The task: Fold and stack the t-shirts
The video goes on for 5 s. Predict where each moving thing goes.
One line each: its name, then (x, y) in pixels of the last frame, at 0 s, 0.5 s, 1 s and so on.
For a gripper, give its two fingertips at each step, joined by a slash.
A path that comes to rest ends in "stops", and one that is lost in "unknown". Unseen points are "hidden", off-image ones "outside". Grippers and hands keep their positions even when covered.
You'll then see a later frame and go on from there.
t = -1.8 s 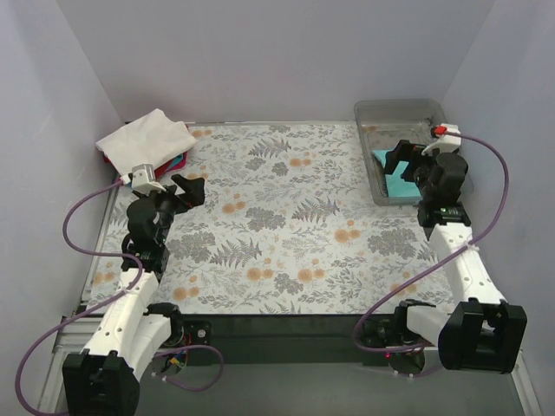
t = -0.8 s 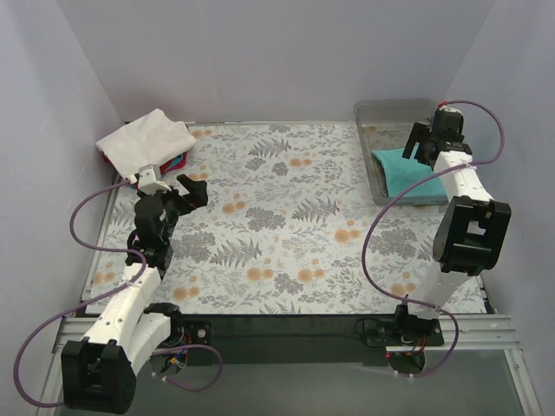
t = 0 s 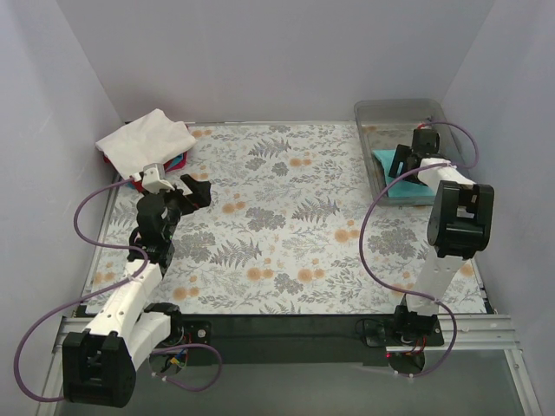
teal t-shirt: (413, 172) (413, 172) (406, 174) (353, 156) (285, 194) (260, 226) stops
robot's left gripper: (181, 190)/(209, 182) (182, 191)/(210, 183) (182, 191)/(210, 183) (185, 190)/(212, 183) (182, 188)/(210, 181) (181, 190)/(208, 180) (179, 197)/(204, 184) (178, 197)/(204, 183) (196, 192)/(221, 184) (199, 197)/(226, 186) (178, 199)/(203, 184)
robot's right gripper: (397, 176)/(422, 182) (408, 181)/(418, 185) (403, 175)/(406, 175) (362, 124)/(365, 124) (306, 162)/(322, 154) (272, 211)/(291, 197) (235, 242)/(248, 228) (243, 238)/(245, 236) (294, 196)/(297, 195) (269, 224)/(285, 214) (234, 233)/(252, 218)

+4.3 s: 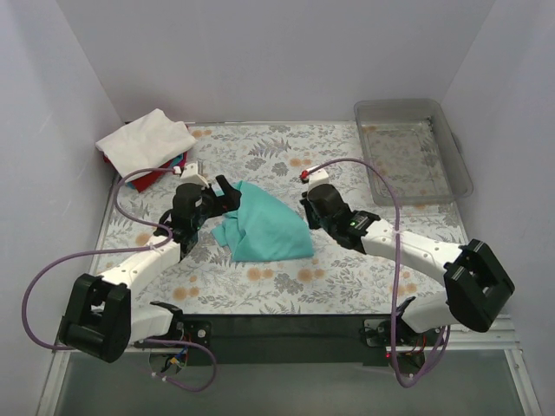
teal t-shirt: (262, 225) (262, 225) (262, 225) (263, 224) (272, 224) (275, 224) (275, 214) (273, 200) (275, 191) (289, 199) (300, 211)
robot's left gripper: (214, 198)/(239, 192) (177, 200)/(201, 184) (179, 199)/(204, 184) (192, 196)/(216, 185) (233, 209)/(257, 204) (243, 215)/(263, 212) (238, 222)/(259, 217) (250, 219)/(253, 219) (249, 147)/(252, 146) (318, 195)/(321, 196) (316, 212)/(340, 222)
robot's right gripper: (307, 212)/(311, 210) (237, 230)/(256, 215) (249, 233)/(258, 226) (263, 217)/(265, 215) (302, 222)/(305, 221) (307, 223)/(310, 222) (306, 222)/(309, 221) (305, 220)/(308, 219) (298, 149)/(301, 148) (320, 185)/(343, 181) (337, 183)/(369, 181)

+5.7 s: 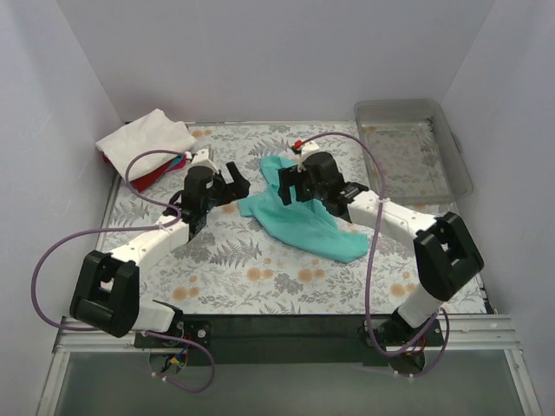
robot's left gripper: (222, 190)/(248, 182) (206, 193)/(231, 182) (206, 192)/(231, 181) (206, 192)/(231, 182) (206, 193)/(231, 183) (215, 198)/(239, 189) (253, 185)/(278, 180) (269, 192)/(290, 188) (274, 189)/(283, 188) (271, 191)/(274, 191) (267, 190)/(284, 187)
robot's right gripper: (279, 192)/(302, 184) (258, 189)/(277, 179) (264, 192)/(278, 179) (262, 195)/(270, 184) (272, 191)/(273, 189) (304, 193)/(306, 192) (343, 244)/(345, 243) stops

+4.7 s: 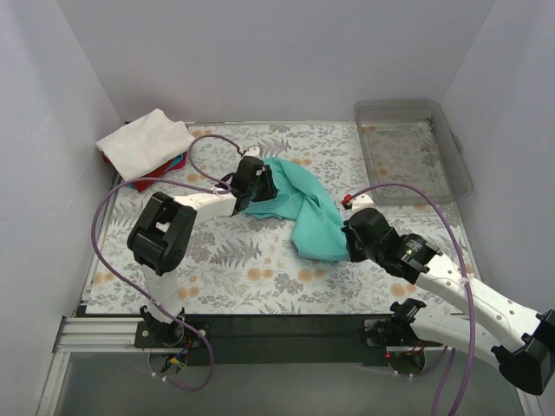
teal t-shirt: (301, 209) (301, 209) (301, 209) (301, 209) (285, 205) (283, 179) (282, 163) (283, 155) (284, 147) (283, 186) (282, 224)
robot's left gripper: (267, 192)/(277, 190) (271, 189)/(288, 186) (276, 192)/(289, 189) (280, 192)/(282, 192) (232, 165)/(235, 164) (211, 137)/(214, 137) (192, 100)/(195, 100) (197, 93)/(201, 93) (194, 79)/(198, 79) (143, 99)/(147, 101) (233, 128)/(236, 128)
robot's right gripper: (346, 246)/(349, 245) (346, 246)/(349, 245) (346, 247)/(349, 246) (345, 245)/(348, 244) (346, 239)/(349, 238) (342, 157)/(345, 156) (365, 127)/(369, 126) (356, 116)/(361, 114) (367, 101)/(372, 99) (414, 120)/(418, 117) (345, 150)/(349, 148)

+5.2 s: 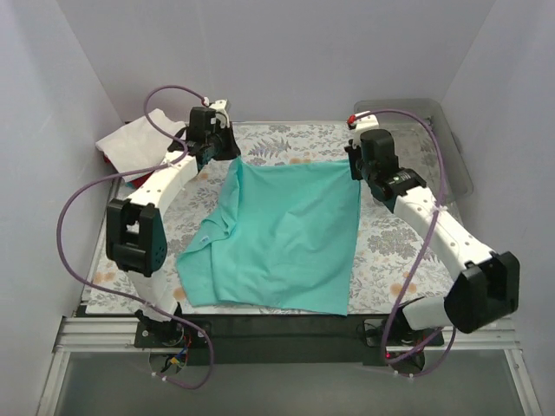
teal t-shirt: (281, 239) (282, 225) (282, 210) (283, 205) (283, 205) (283, 205) (281, 203) (277, 201) stops
robot's left gripper: (239, 152)/(241, 151) (237, 121)/(245, 121) (220, 122)/(246, 119) (217, 169)/(239, 163) (215, 177)/(234, 170) (217, 179)/(224, 176) (214, 161)/(216, 160) (190, 145)/(212, 136) (222, 153)/(248, 147) (254, 183)/(279, 180) (258, 188)/(282, 185)
robot's right gripper: (353, 162)/(356, 161) (332, 133)/(335, 132) (321, 130)/(345, 124) (310, 151)/(331, 143) (309, 182)/(328, 174) (310, 183)/(329, 176) (313, 183)/(332, 176) (313, 184)/(334, 177) (317, 151)/(337, 146) (328, 155)/(346, 153) (335, 150)/(337, 149)

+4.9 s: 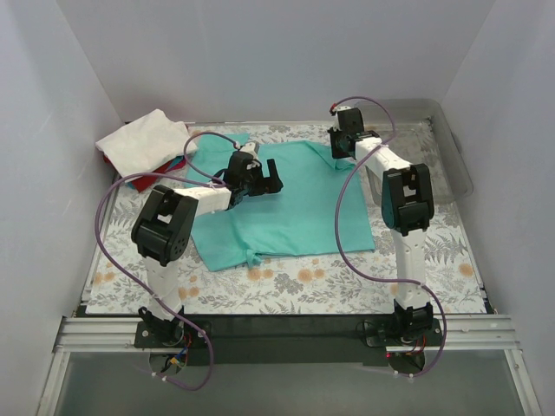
teal t-shirt: (276, 200) (277, 199) (277, 199) (277, 199) (280, 198) (285, 195) (291, 195) stops
robot's left gripper: (258, 188)/(282, 185) (260, 188)/(284, 186) (257, 183)/(283, 181) (239, 204)/(266, 199) (239, 208)/(266, 204) (248, 201)/(275, 199) (259, 200)/(285, 200) (222, 208)/(251, 200) (209, 251)/(237, 238) (215, 263)/(240, 252) (229, 259)/(234, 257)
robot's right gripper: (334, 154)/(337, 154) (334, 137)/(350, 134) (319, 146)/(337, 140) (309, 203)/(326, 197) (313, 211)/(330, 205) (324, 206)/(341, 203) (331, 207)/(349, 204) (311, 204)/(329, 198) stops

